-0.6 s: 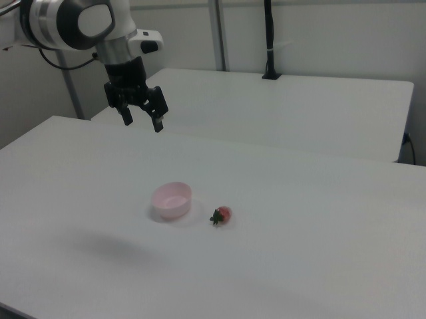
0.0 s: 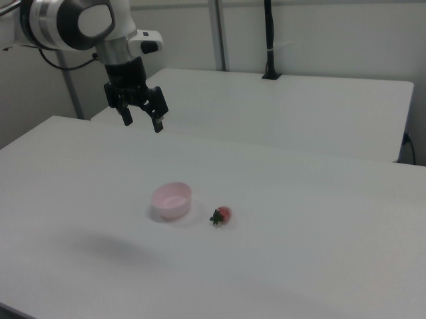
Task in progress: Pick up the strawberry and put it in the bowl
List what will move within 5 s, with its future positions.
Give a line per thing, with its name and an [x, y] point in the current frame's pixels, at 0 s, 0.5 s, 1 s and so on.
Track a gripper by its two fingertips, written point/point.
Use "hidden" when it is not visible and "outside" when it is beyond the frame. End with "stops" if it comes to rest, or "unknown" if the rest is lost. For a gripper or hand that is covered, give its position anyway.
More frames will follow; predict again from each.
red strawberry: [222, 215] [222, 215] [222, 215] [222, 215] [222, 215] [222, 215] [222, 215] [217, 213] [191, 199] [170, 188] [171, 193]
black robot gripper: [128, 124]/[158, 131] [136, 129]/[169, 134] [144, 134]/[179, 138] [171, 155]/[202, 161] [202, 180]/[228, 191] [207, 192]/[229, 201] [213, 203]/[230, 211] [213, 211]/[226, 218] [187, 197]/[201, 203] [163, 182]/[178, 187] [147, 162]/[166, 168]

